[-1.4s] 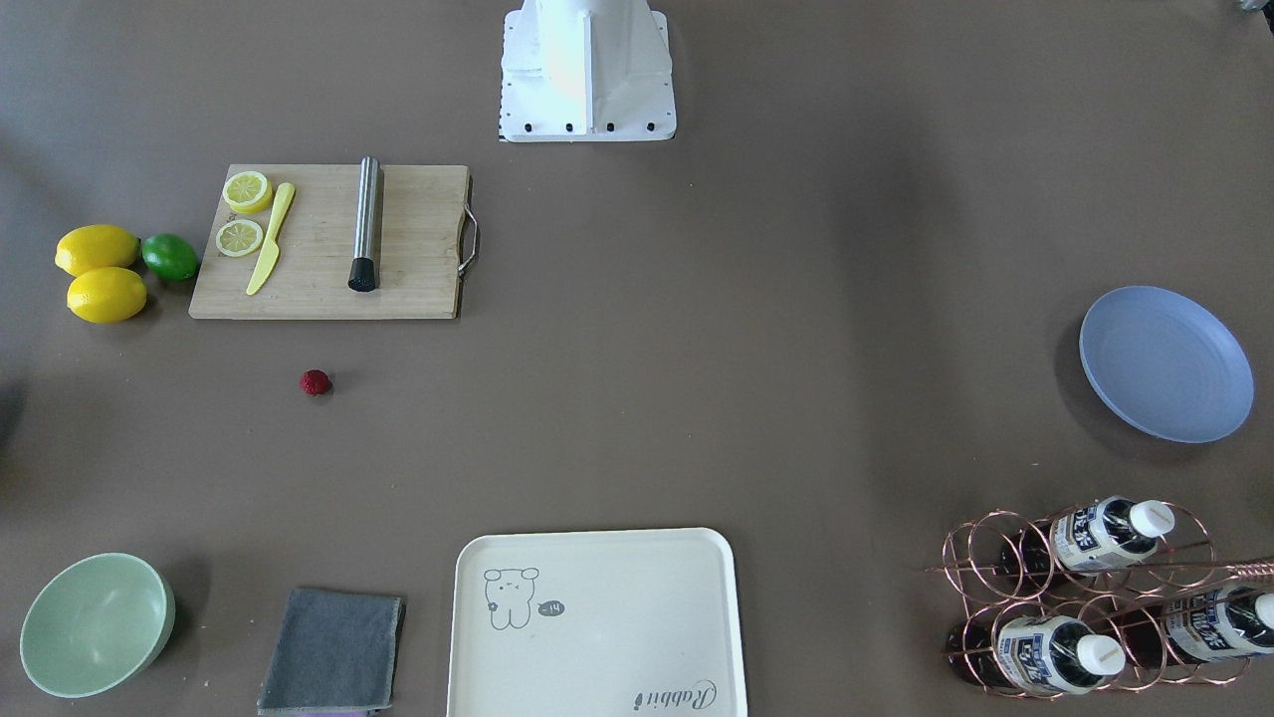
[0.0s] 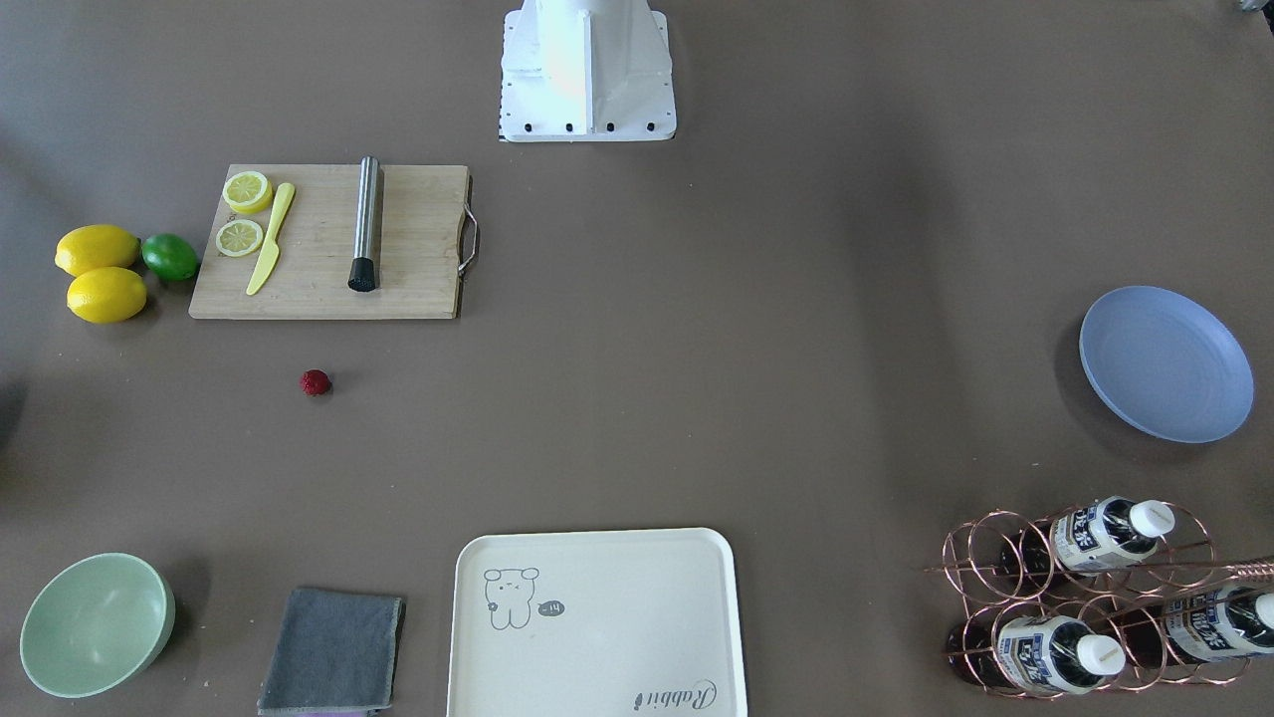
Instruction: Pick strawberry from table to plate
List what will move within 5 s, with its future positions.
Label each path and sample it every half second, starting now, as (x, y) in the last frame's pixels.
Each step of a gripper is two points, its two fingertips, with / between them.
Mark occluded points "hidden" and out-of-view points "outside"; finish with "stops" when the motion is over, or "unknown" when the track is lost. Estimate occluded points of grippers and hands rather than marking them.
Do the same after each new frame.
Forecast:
robot's left gripper: outside outside outside outside outside outside outside outside outside/(1269, 338) outside/(1226, 337) (1271, 346)/(1209, 335)
robot's right gripper: outside outside outside outside outside outside outside (19, 348)/outside (71, 356)/outside (76, 363)/outside (77, 365)/outside

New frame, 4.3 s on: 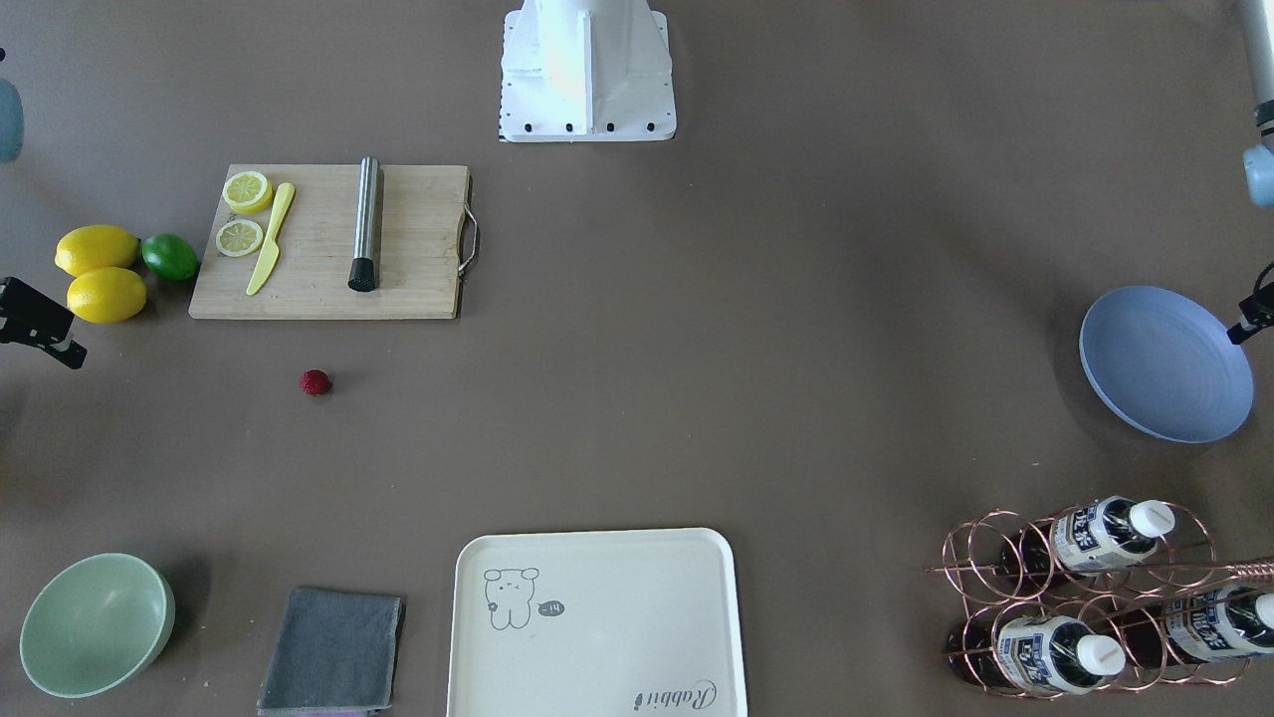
blue plate: (1166, 363) (1166, 363) (1166, 362) (1155, 356) (1144, 350) (1083, 339) (977, 324) (870, 309) (706, 305) (594, 304) (589, 309)
robot's left gripper: outside/(1237, 337) (1272, 347)/(1210, 336) (1267, 343)/(1209, 333) (1238, 341)/(1218, 338) (1220, 341)/(1216, 340) (1207, 344)/(1205, 344) (1087, 314)/(1085, 314) (919, 308)/(916, 307) (749, 303)/(747, 303) (669, 296)/(666, 296) (653, 299)/(651, 299)
robot's right gripper: (77, 361)/outside (76, 365)/outside (78, 364)/outside (78, 361)/outside (76, 356)/outside (73, 359)/outside (83, 367)/outside (160, 367)/(81, 370) (242, 367)/(167, 365) (276, 362)/(202, 360) (303, 363)/(230, 363)

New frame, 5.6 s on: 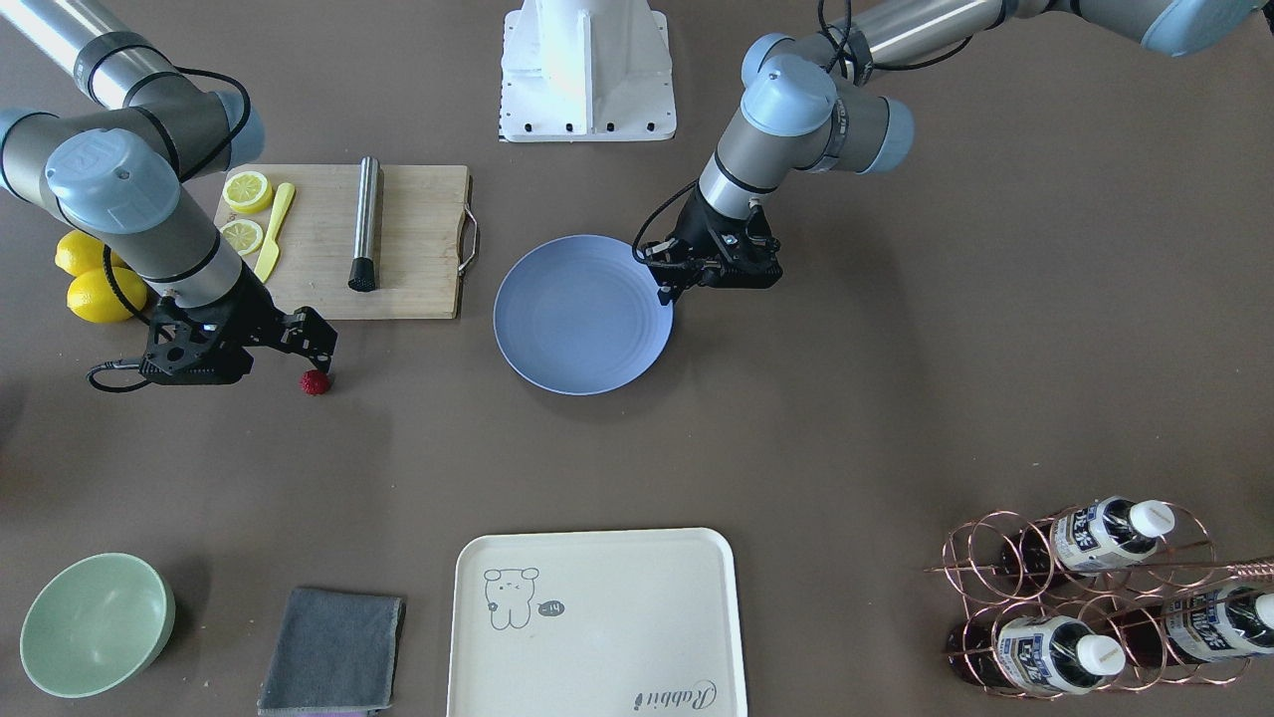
red strawberry: (315, 382) (315, 382) (314, 383) (313, 384) (335, 380) (396, 367) (457, 354) (514, 339) (569, 322) (592, 314) (593, 313)
robot's left gripper: (669, 303)/(666, 303) (702, 305)/(657, 304) (718, 303)/(658, 302) (721, 304)/(661, 302) (729, 309)/(668, 307) (801, 339)/(735, 331) (949, 362)/(874, 345) (1053, 342)/(978, 331) (1124, 329)/(1049, 317) (1145, 330)/(1070, 320) (1145, 329)/(1071, 319)
robot's right gripper: (328, 366)/(257, 366) (339, 367)/(269, 367) (347, 379)/(276, 379) (336, 387)/(285, 387) (330, 398)/(305, 398) (370, 400)/(344, 401) (479, 365)/(453, 367) (569, 321)/(544, 323) (599, 325)/(575, 328) (607, 320)/(584, 323) (625, 312)/(570, 320)

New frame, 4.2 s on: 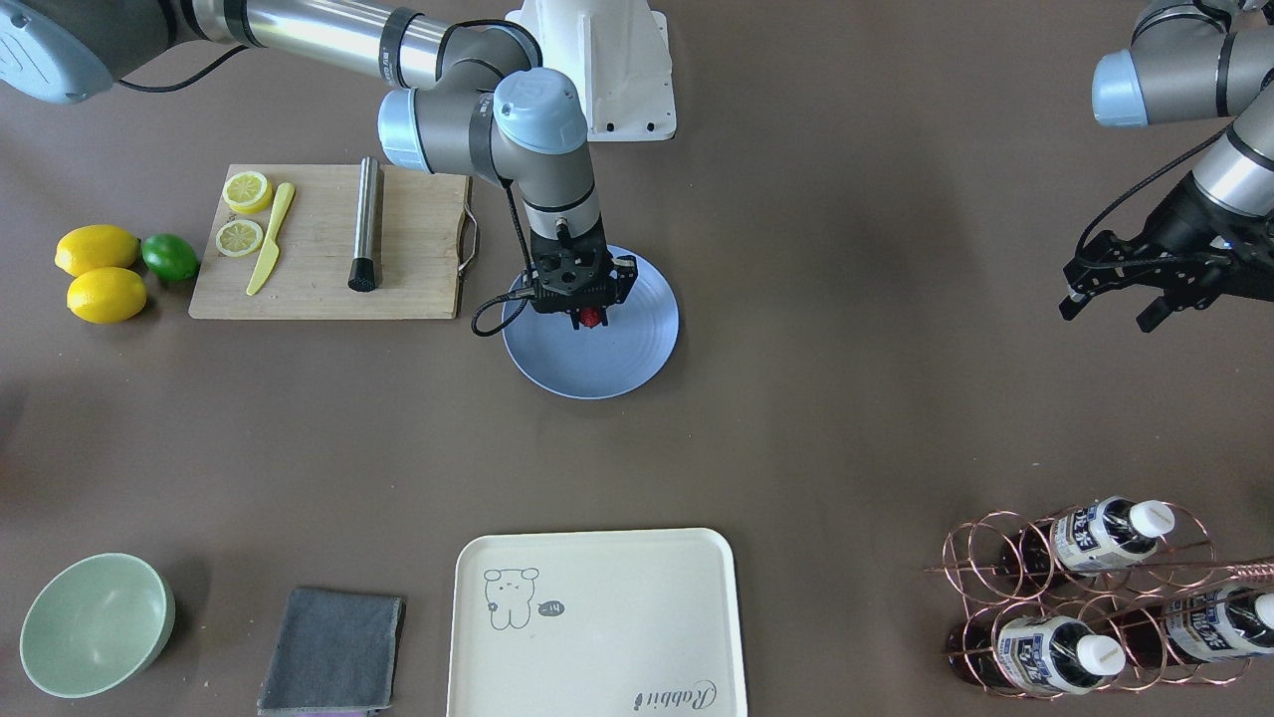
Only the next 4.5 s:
robot's left gripper: (1137, 329)/(1062, 318) (1147, 330)/(1072, 320) (1148, 329)/(1073, 319) (1237, 323)/(1153, 312) outside outside stops
robot's right gripper: (605, 321)/(582, 324) (607, 322)/(582, 325) (628, 304)/(559, 313) (500, 337)/(421, 343) (208, 391)/(113, 409) outside outside outside outside outside

